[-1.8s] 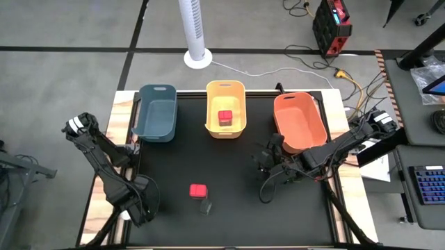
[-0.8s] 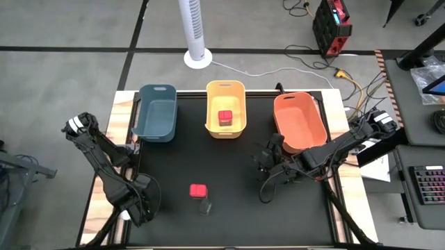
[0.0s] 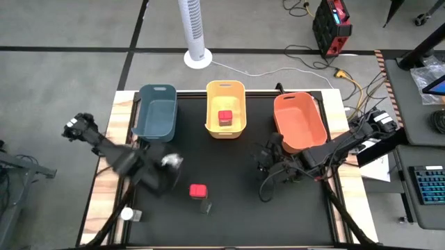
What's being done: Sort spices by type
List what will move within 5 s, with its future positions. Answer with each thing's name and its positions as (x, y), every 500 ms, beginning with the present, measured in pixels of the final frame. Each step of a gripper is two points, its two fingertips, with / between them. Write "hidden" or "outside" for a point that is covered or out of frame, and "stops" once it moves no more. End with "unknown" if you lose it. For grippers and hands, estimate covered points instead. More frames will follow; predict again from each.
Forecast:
white-capped spice bottle: (171, 161) hidden (159, 99) (160, 102) (161, 104) (161, 103) (162, 103) (162, 103) hidden hidden hidden
left gripper: (175, 156)/(168, 167) (166, 106)/(171, 117) (158, 100)/(167, 106) (155, 101)/(167, 105) (156, 103)/(168, 107) (154, 101)/(169, 105) (152, 98)/(171, 103) (150, 93)/(173, 99) (156, 99)/(172, 113) (160, 99)/(173, 114) (168, 108)/(175, 125)

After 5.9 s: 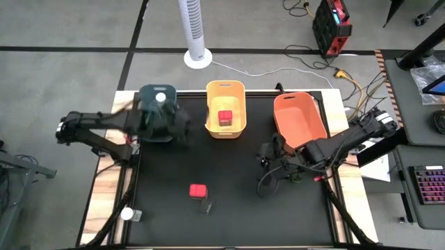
left gripper: (183, 125)/(178, 144) (187, 153)/(180, 174) stops
right gripper: (259, 162)/(264, 150) (273, 174)/(275, 158) (288, 183)/(287, 165) (293, 185)/(291, 167) (293, 184)/(291, 168) (293, 184)/(291, 169) (292, 184)/(289, 170) (290, 184)/(288, 171) (285, 184)/(281, 172) (271, 155)/(269, 144) (273, 130)/(275, 120)

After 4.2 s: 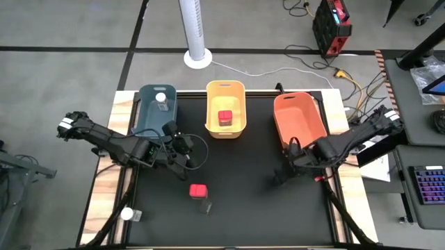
black-capped spice bottle: (283, 176) hidden hidden (291, 117) (289, 123) (288, 123) (288, 123) (288, 123) (288, 123) (288, 122) (288, 118)
right gripper: (282, 183)/(278, 172) (264, 137)/(263, 125) (279, 126)/(284, 117) (287, 122)/(295, 115) (285, 127)/(293, 120) (284, 127)/(295, 119) (281, 122)/(294, 111) (278, 114)/(291, 103) (275, 113)/(285, 102) (275, 110)/(280, 103) (276, 105)/(281, 100)

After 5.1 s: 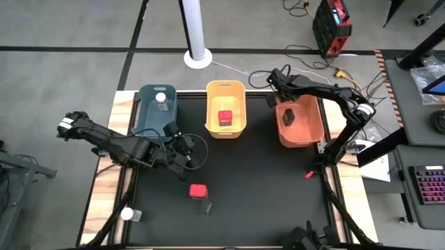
left gripper: (186, 151)/(180, 173) (186, 151)/(180, 173) (186, 151)/(180, 173) (187, 156)/(182, 177) (189, 166)/(187, 188) (191, 176)/(192, 199) (196, 181)/(199, 202) (204, 183)/(205, 203) (204, 184)/(205, 201) (204, 183)/(203, 198) (205, 179)/(203, 194)
right gripper: (276, 103)/(281, 99) (276, 102)/(282, 97) (274, 104)/(283, 96) (271, 118)/(280, 108) (264, 149)/(273, 139) (257, 181)/(266, 171) (255, 183)/(264, 175) stops

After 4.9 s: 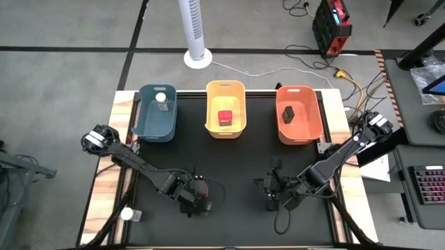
red-capped spice jar: (200, 188) (203, 178) (220, 177) (223, 177) (227, 176) (235, 172) (242, 174) (244, 183) (245, 188) (244, 188) (242, 184)
left gripper: (204, 181)/(202, 196) (207, 172)/(204, 185) (221, 170)/(220, 185) (223, 169)/(222, 184) (226, 168)/(225, 184) (223, 165)/(221, 187) (219, 166)/(219, 189) (221, 172)/(224, 193) (226, 175)/(229, 197) (230, 176)/(232, 197) (230, 174)/(233, 193)
right gripper: (254, 183)/(263, 176) (250, 183)/(257, 171) (243, 187)/(245, 171) (240, 186)/(241, 170) (236, 185)/(237, 170) (239, 179)/(242, 166) (245, 181)/(247, 168) (248, 190)/(249, 176) (249, 196)/(249, 181) (248, 195)/(248, 179) (245, 192)/(245, 176)

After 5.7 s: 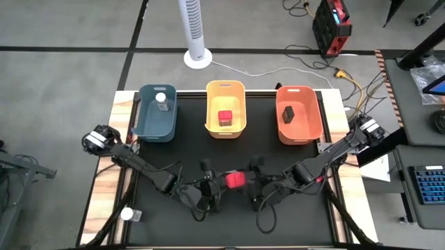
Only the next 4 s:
red-capped spice jar: (239, 179) (239, 179) (238, 169) (234, 136) (227, 111) (224, 97) (226, 98) stops
left gripper: (229, 172)/(233, 188) (229, 171)/(233, 190) (223, 167)/(228, 189) (204, 159)/(210, 181) (197, 154)/(203, 174) (193, 151)/(200, 170) stops
right gripper: (242, 187)/(241, 172) (241, 187)/(241, 172) (240, 177)/(240, 163) (236, 143)/(235, 130) (228, 118)/(229, 106) (225, 104)/(226, 92) (226, 105)/(227, 92) (226, 106)/(227, 93) (226, 109)/(227, 94)

